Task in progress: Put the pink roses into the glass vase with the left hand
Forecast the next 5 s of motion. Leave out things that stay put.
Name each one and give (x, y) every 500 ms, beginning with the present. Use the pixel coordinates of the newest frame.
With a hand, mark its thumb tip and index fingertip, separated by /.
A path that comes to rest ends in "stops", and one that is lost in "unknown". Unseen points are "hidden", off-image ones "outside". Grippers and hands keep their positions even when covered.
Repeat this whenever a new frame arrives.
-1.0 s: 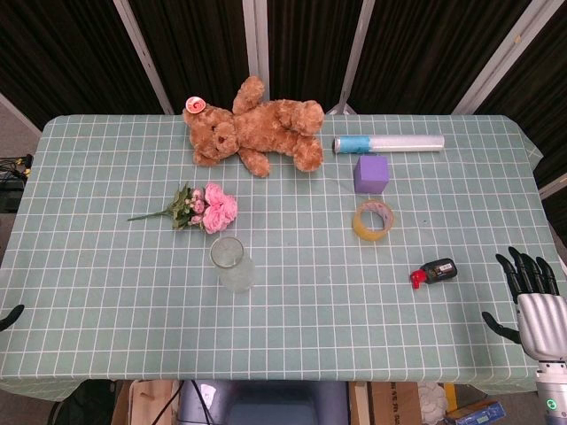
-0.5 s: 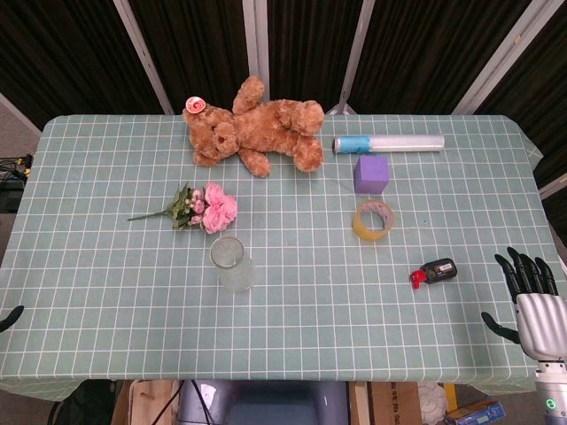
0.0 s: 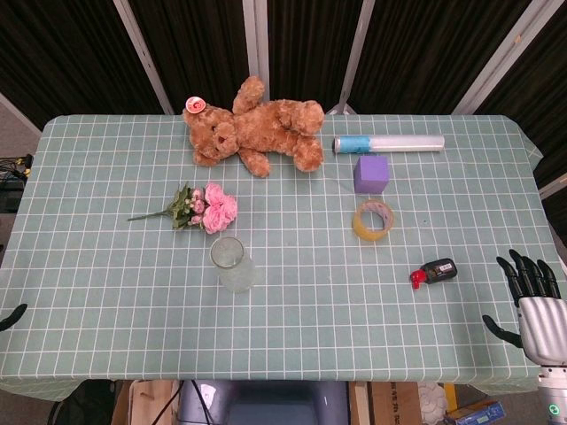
pink rose bouquet: (198, 209) (198, 209) (198, 209) (198, 209) (198, 209) (198, 208) (195, 206) (188, 195) (162, 178) (151, 183) (174, 188)
left robot hand: (26, 305)/(0, 253) (67, 272)/(65, 213) (111, 238)/(112, 180) (163, 234)/(168, 180) (185, 230)/(191, 180) (195, 229)/(201, 188) (193, 221)/(198, 191) (185, 212)/(189, 180) (162, 203)/(155, 169) (167, 217)/(158, 185) (190, 227)/(183, 191)
right robot hand: (484, 316)/(498, 258) (485, 317)/(498, 259) (485, 315)/(500, 257) (491, 312)/(507, 255) stops

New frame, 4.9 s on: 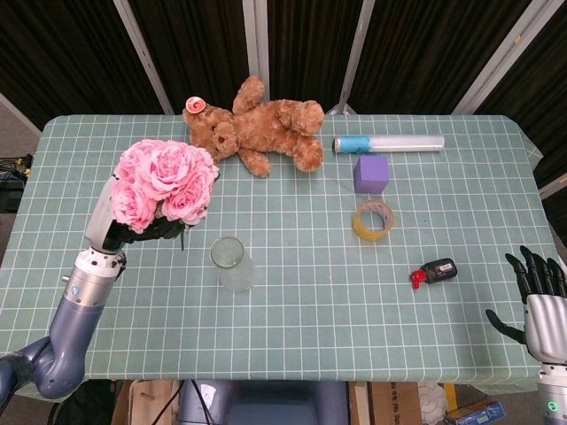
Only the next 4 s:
pink rose bouquet: (166, 188) (207, 190) (228, 200) (226, 218) (230, 232) (222, 246) stops
left robot hand: (182, 227)/(175, 190) (220, 227)/(215, 192) (234, 233)/(229, 198) (228, 247)/(225, 212) (224, 258)/(226, 223) (210, 266)/(227, 208) (171, 262)/(176, 205) (78, 273)/(74, 221) (35, 294)/(20, 245)
right robot hand: (487, 310)/(507, 254) (490, 310)/(511, 254) (493, 309)/(516, 253) (494, 310)/(518, 253) (496, 309)/(522, 253) (496, 309)/(522, 253) (495, 310)/(520, 254) (486, 313)/(503, 257) (479, 315)/(489, 259)

